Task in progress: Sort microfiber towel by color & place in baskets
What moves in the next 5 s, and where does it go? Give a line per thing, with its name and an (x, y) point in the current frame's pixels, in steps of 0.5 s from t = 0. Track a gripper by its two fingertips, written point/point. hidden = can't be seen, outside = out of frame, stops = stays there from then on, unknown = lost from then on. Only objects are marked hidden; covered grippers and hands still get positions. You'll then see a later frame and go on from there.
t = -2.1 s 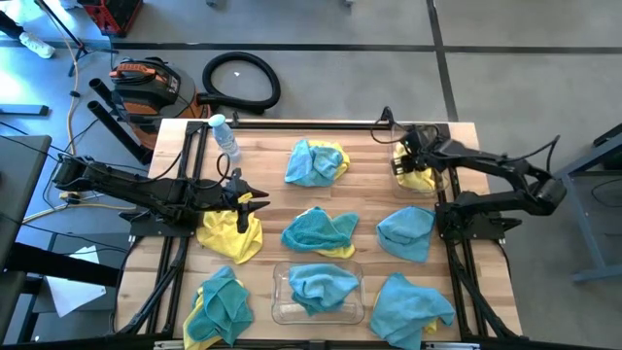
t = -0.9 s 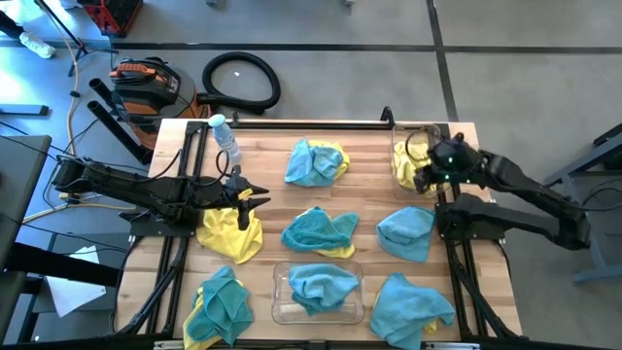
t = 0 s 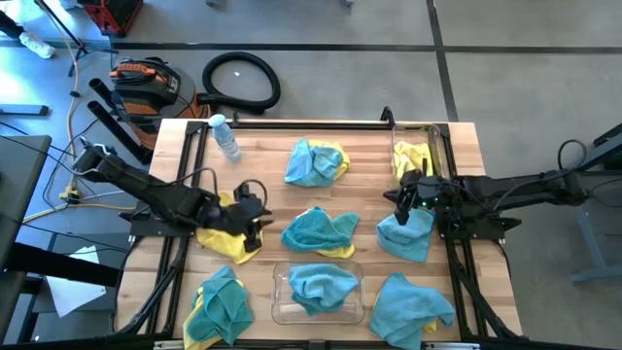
teal microfiber towel: (221, 306) (221, 306) (221, 306) (221, 306) (221, 308) (221, 309) (223, 310) (249, 291) (308, 278) (305, 286) (307, 288)
robot's left gripper: (271, 215)/(273, 222) (248, 261)/(249, 264) (236, 279)/(236, 280) (223, 283)/(231, 289) (215, 292)/(223, 295) (216, 298)/(225, 301) (224, 298)/(224, 298) (254, 281)/(254, 281) (299, 277)/(299, 277) (286, 282)/(286, 282) (292, 283)/(292, 283)
robot's right gripper: (383, 195)/(383, 195) (380, 207)/(380, 207) (377, 211)/(377, 211) stops

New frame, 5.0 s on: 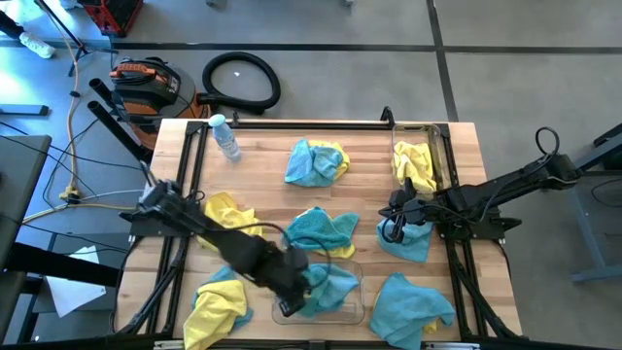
robot's left gripper: (292, 283)/(292, 283) (297, 288)/(297, 288) (299, 287)/(299, 289) (295, 282)/(298, 290) (298, 272)/(301, 280) (295, 267)/(296, 274) (287, 246)/(288, 253) (277, 223)/(278, 228) (268, 204)/(269, 209) (268, 204)/(269, 210) (265, 211)/(266, 216)
robot's right gripper: (379, 213)/(379, 213) (379, 213)/(379, 213) (379, 213)/(379, 213) (379, 213)/(379, 213) (379, 213)/(379, 213) (379, 211)/(379, 211) (378, 211)/(378, 211) (368, 206)/(368, 206) (339, 207)/(340, 206) (325, 231)/(325, 222) (321, 238)/(322, 229)

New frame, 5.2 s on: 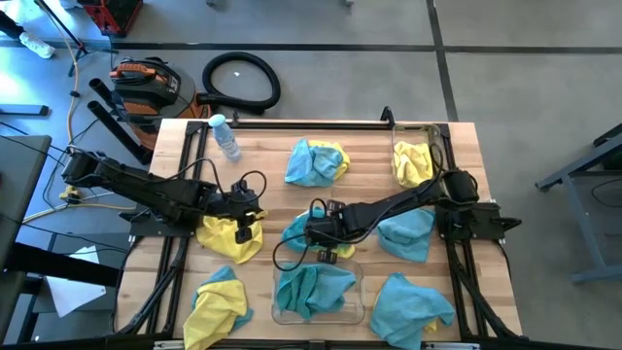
teal microfiber towel: (317, 231) (317, 246) (317, 261) (321, 268) (326, 275) (330, 281) (332, 283) stops
robot's right gripper: (322, 236)/(323, 232) (325, 224)/(325, 224) (327, 238)/(327, 237) (331, 267)/(331, 267) (330, 288)/(330, 288) (339, 289)/(339, 289) (340, 296)/(341, 296) (351, 295)/(354, 288) (351, 288)/(353, 281) (331, 291)/(332, 289) (338, 293)/(338, 293)

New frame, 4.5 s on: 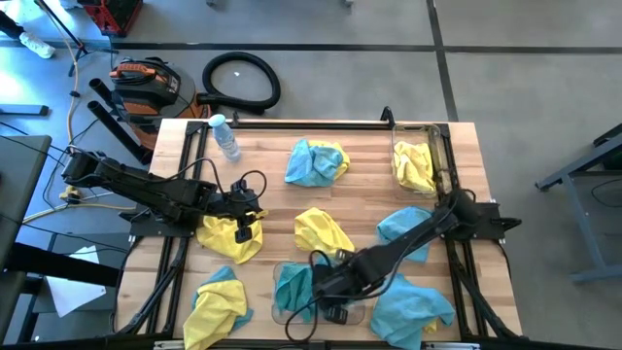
yellow microfiber towel: (323, 234) (323, 234) (323, 234) (323, 234) (323, 234) (323, 234) (323, 234) (323, 234) (323, 234) (326, 226) (335, 204)
robot's left gripper: (262, 212)/(263, 217) (262, 212)/(263, 217) (262, 212)/(263, 217) (262, 213)/(263, 218) (260, 215)/(261, 221) (261, 215)/(262, 220) (275, 212)/(275, 218) stops
robot's right gripper: (331, 291)/(332, 289) (338, 293)/(338, 293) (335, 286)/(335, 286) (338, 263)/(338, 263) (334, 234)/(334, 234) (343, 227)/(343, 227) (344, 204)/(345, 202) (326, 222)/(329, 209) (318, 230)/(319, 216) (322, 230)/(322, 218) (331, 216)/(331, 215)

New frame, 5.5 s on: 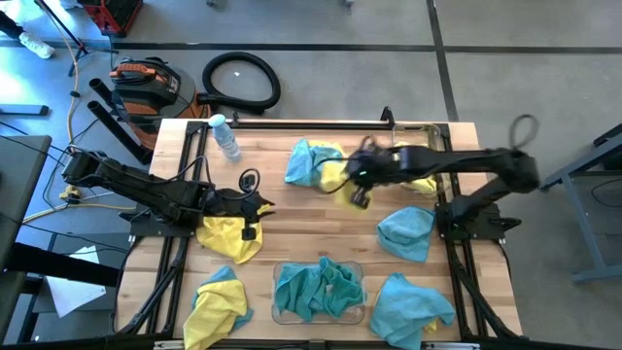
yellow microfiber towel: (344, 182) (402, 157) (415, 158) (414, 165) stops
robot's right gripper: (354, 176)/(354, 176) (416, 140)/(417, 140) (432, 148)/(432, 148) (414, 164)/(414, 164) (416, 169)/(422, 167) (418, 148)/(426, 147) (405, 169)/(410, 168) (405, 163)/(411, 162) (419, 162)/(422, 161) (404, 190)/(404, 190) (400, 240)/(400, 240)

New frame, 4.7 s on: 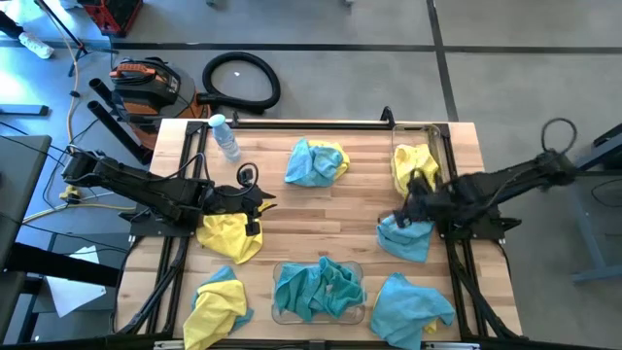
light blue microfiber towel: (408, 310) (408, 310) (408, 310) (407, 310) (405, 310) (405, 307) (396, 299) (350, 288) (318, 284) (311, 286) (312, 288)
robot's right gripper: (402, 213)/(402, 213) (408, 258)/(408, 258) (414, 294)/(414, 294) (412, 310)/(423, 304) (402, 318)/(417, 309) (410, 310)/(411, 309) (403, 307)/(403, 307) (365, 281)/(365, 281) (326, 286)/(326, 286) (324, 292)/(324, 292) (318, 294)/(321, 292)

